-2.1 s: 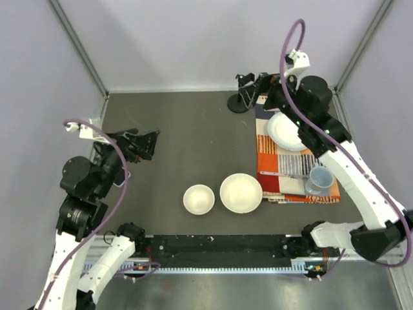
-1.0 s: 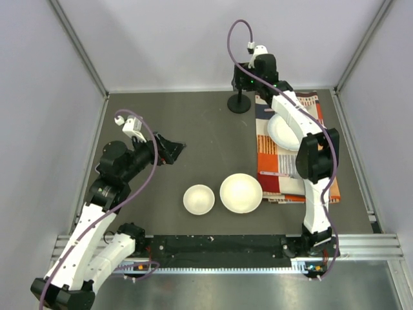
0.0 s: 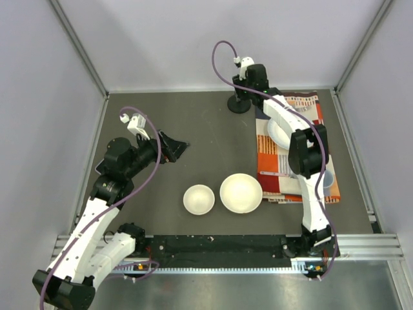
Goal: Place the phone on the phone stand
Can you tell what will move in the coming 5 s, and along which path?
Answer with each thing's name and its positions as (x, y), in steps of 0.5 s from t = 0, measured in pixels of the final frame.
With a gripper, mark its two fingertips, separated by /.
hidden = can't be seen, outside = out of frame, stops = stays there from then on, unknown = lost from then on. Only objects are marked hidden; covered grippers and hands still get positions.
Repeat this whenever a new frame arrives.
black phone stand: (241, 95) (241, 95) (241, 95) (241, 95) (236, 103) (222, 124) (214, 135) stops
robot's left gripper: (174, 143)/(188, 143) (175, 144)/(188, 143) (175, 144)/(188, 143) (175, 144)/(188, 143) (175, 146)/(188, 145) (169, 150)/(182, 150) (167, 154)/(180, 153) (179, 149)/(193, 148) (196, 130)/(207, 131) (195, 128)/(204, 129) (188, 131)/(201, 133)
robot's right gripper: (235, 94)/(243, 91) (237, 91)/(244, 88) (236, 88)/(244, 85) (238, 83)/(242, 81) (233, 86)/(233, 86) (215, 107)/(215, 107) (200, 113)/(212, 112) (197, 104)/(217, 95) (224, 121)/(234, 112) (219, 127)/(225, 120) (220, 125)/(227, 118)

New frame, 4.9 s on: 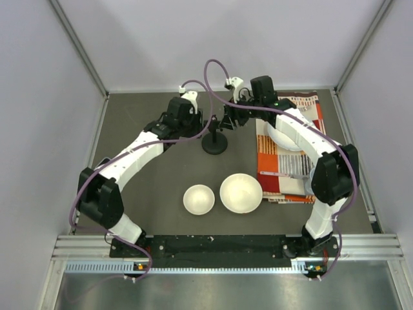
robot's left gripper: (193, 129)/(202, 130) (121, 159)/(139, 147) (108, 185)/(121, 170) (108, 179)/(121, 164) (107, 178)/(120, 163) (100, 175)/(113, 160) (101, 176)/(115, 162) (106, 176)/(119, 162) stops
robot's right gripper: (220, 126)/(227, 119) (222, 121)/(230, 112) (234, 124)/(243, 115) (237, 124)/(245, 115) stops

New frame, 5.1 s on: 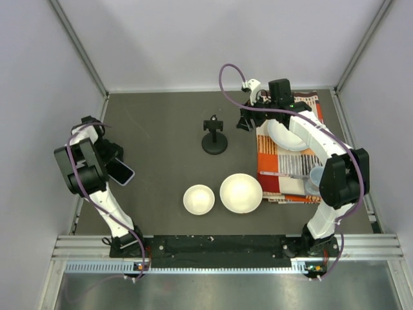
black smartphone in lavender case: (117, 170) (118, 170) (119, 170) (131, 162) (148, 149) (159, 140) (164, 139) (164, 141) (163, 141) (170, 142) (186, 134)
robot's left gripper: (109, 177)/(121, 163) (111, 174)/(120, 164) (112, 174)/(122, 163) (126, 168)/(135, 156) (135, 144)/(147, 135) (151, 134)/(167, 133) (156, 135)/(172, 137) (156, 136)/(173, 139) (156, 137)/(173, 139) (152, 145)/(172, 148) (165, 149)/(181, 155)
robot's right gripper: (237, 126)/(245, 117) (238, 125)/(246, 117) (237, 120)/(247, 112) (204, 115)/(214, 106) (179, 121)/(188, 112) (189, 111)/(199, 106) (174, 118)/(181, 113) (164, 128)/(170, 123) (160, 130)/(162, 128) (171, 135)/(172, 134) (193, 115)/(193, 114)

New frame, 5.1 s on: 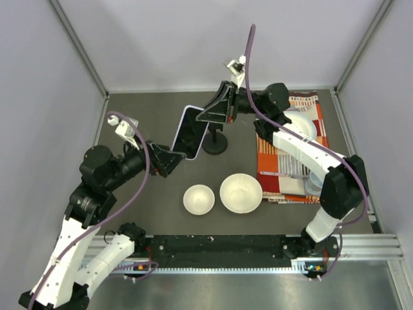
black smartphone in lavender case: (190, 132) (193, 135) (195, 136) (192, 142) (195, 143) (200, 141) (231, 127) (257, 114) (254, 115) (248, 116) (243, 119)
robot's left gripper: (170, 147)/(185, 153) (184, 144)/(190, 150) (191, 146)/(191, 146) (188, 152)/(188, 152) (190, 153)/(190, 154) (179, 145)/(189, 150) (182, 132)/(190, 133) (201, 129)/(206, 130) (202, 127)/(206, 127) stops
robot's right gripper: (195, 116)/(195, 115) (198, 118)/(198, 117) (198, 120)/(196, 117) (198, 131)/(195, 128) (191, 132)/(190, 131) (197, 128)/(197, 127) (246, 106)/(248, 106) (256, 106)/(258, 105) (253, 106)/(254, 106) (248, 107)/(249, 106) (242, 111)/(243, 110)

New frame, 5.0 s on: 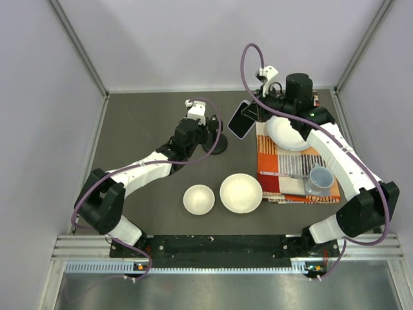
black phone stand: (214, 136) (214, 136) (215, 137) (219, 147) (219, 149) (218, 152) (218, 153) (218, 152) (216, 149) (210, 150) (221, 141)
black smartphone in lavender case: (243, 119) (243, 120) (233, 130) (224, 144) (212, 141) (210, 142) (209, 142) (211, 142) (213, 141) (208, 141) (218, 130)
robot's left gripper: (201, 126)/(206, 127) (202, 125)/(205, 125) (205, 125)/(205, 125) (209, 133)/(209, 133) (209, 134)/(209, 134) (211, 136)/(211, 136) (211, 136)/(211, 136) (210, 134)/(210, 134) (202, 135)/(202, 135) (196, 137)/(196, 137) (189, 138)/(189, 138)
robot's right gripper: (242, 111)/(243, 110) (242, 111)/(243, 110) (229, 122)/(230, 121) (221, 139)/(222, 138) (210, 137)/(210, 135) (208, 138)/(207, 136) (207, 138)/(206, 137) (208, 136)/(208, 135) (213, 132)/(214, 131) (210, 130)/(211, 129) (207, 125)/(208, 124)

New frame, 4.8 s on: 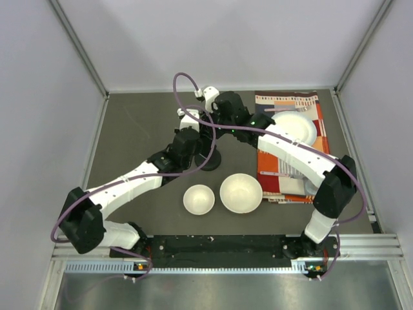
black phone stand: (207, 151) (235, 130) (236, 129) (239, 146) (240, 154) (240, 154) (240, 154) (240, 154) (239, 156) (217, 157) (209, 158)
black smartphone in lavender case: (205, 141) (230, 119) (228, 119) (227, 131) (223, 134) (238, 98) (281, 100) (278, 108) (271, 113) (242, 128) (220, 148)
robot's left gripper: (192, 137)/(192, 137) (178, 135)/(178, 135) (178, 138)/(181, 137) (182, 141)/(189, 141) (190, 138)/(199, 139) (200, 136)/(208, 140) (230, 128)/(232, 132) (234, 131)/(235, 136) (230, 137)/(230, 137) (206, 143)/(206, 143) (194, 144)/(194, 144)
robot's right gripper: (206, 129)/(207, 128) (228, 108)/(230, 107) (224, 112)/(226, 111) (223, 120)/(224, 119) (221, 128)/(222, 127) (238, 88)/(239, 87) (290, 90)/(292, 89) (280, 101)/(282, 101) (275, 104)/(276, 103) (248, 114)/(250, 113) (218, 146)/(218, 144)

